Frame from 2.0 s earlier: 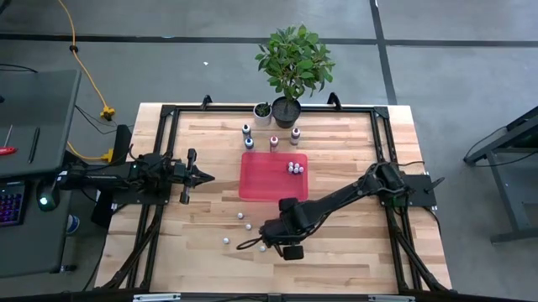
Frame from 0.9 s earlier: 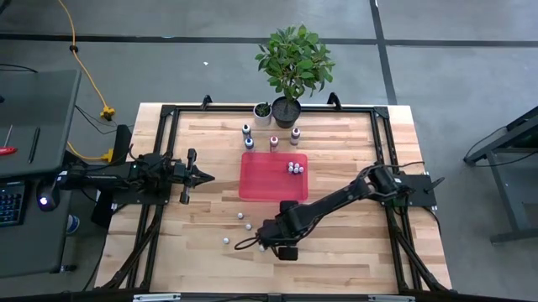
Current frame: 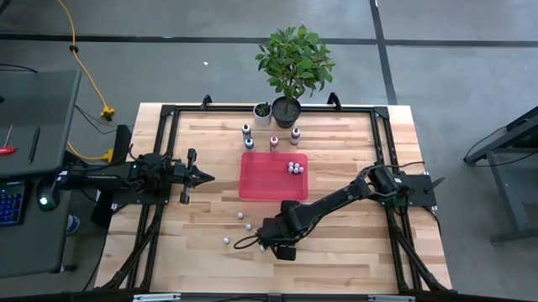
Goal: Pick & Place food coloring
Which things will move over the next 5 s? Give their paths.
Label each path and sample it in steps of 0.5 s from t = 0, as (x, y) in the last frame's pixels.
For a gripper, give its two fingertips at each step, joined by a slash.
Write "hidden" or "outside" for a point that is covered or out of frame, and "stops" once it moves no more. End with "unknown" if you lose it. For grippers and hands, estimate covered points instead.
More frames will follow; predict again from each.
robot's right gripper: (284, 237)/(285, 229) (284, 237)/(286, 230) (283, 236)/(285, 229) (285, 236)/(286, 232) (285, 236)/(286, 233) (283, 236)/(284, 234) (290, 218)/(291, 216) (291, 189)/(292, 187) (289, 168)/(291, 167) (278, 171)/(279, 170) (278, 167)/(280, 166)

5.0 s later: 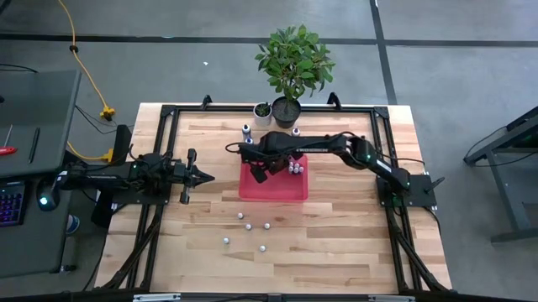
robot's right gripper: (278, 168)/(280, 167) (282, 164)/(283, 163) (281, 161)/(282, 160) (277, 162)/(278, 161) (272, 162)/(274, 162) (271, 166)/(273, 165) (280, 166)/(281, 166) (286, 165)/(287, 164) (284, 165)/(286, 164) (287, 165)/(289, 164) (289, 165)/(291, 164)

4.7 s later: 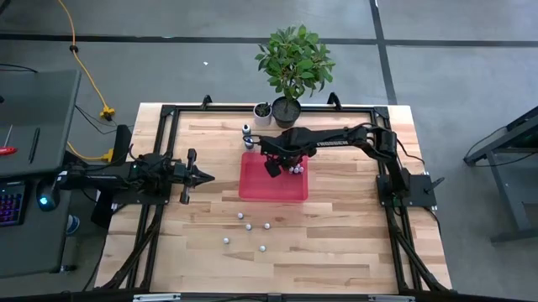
robot's right gripper: (288, 164)/(290, 163) (288, 165)/(291, 163) (288, 164)/(292, 162) (287, 158)/(291, 156) (277, 165)/(280, 161) (277, 192)/(279, 188) (275, 232)/(275, 227) (267, 229)/(267, 224) stops

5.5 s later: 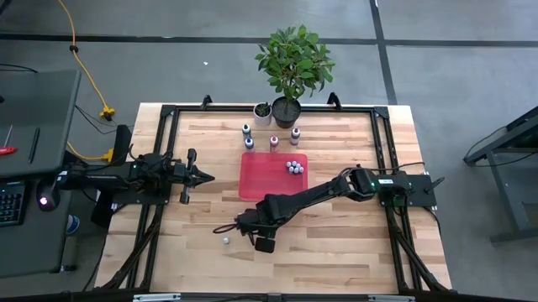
robot's right gripper: (266, 230)/(267, 225) (266, 229)/(267, 226) (266, 228)/(267, 227) (266, 227)/(267, 225) (264, 209)/(265, 207) (273, 180)/(273, 179) (278, 169)/(279, 167) (276, 167)/(276, 166) (276, 164)/(276, 164) (263, 167)/(263, 167) (286, 175)/(287, 173)

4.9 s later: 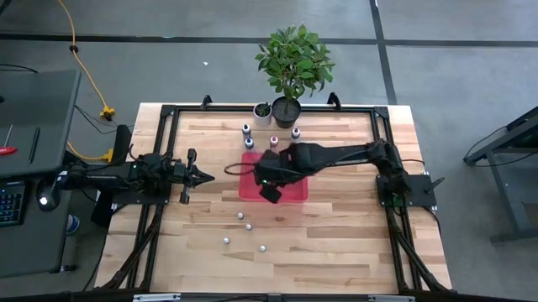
robot's right gripper: (277, 174)/(278, 173) (301, 186)/(303, 183) (297, 221)/(298, 218) (275, 244)/(274, 240) (258, 252)/(258, 245) (262, 252)/(264, 242) (263, 254)/(265, 244) stops

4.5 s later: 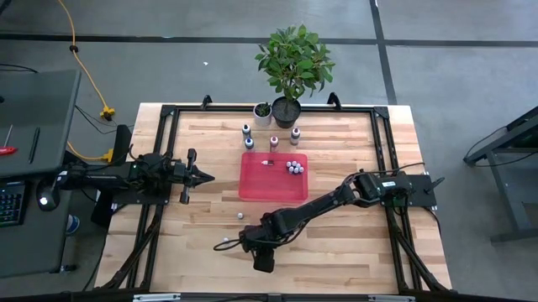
robot's right gripper: (262, 254)/(263, 246) (262, 254)/(263, 247) (262, 254)/(263, 249) (261, 254)/(262, 251) (263, 248)/(263, 245) (264, 243)/(264, 241) (265, 233)/(266, 231) (271, 214)/(272, 211) (281, 187)/(283, 185) (287, 177)/(289, 175) (282, 181)/(284, 180)

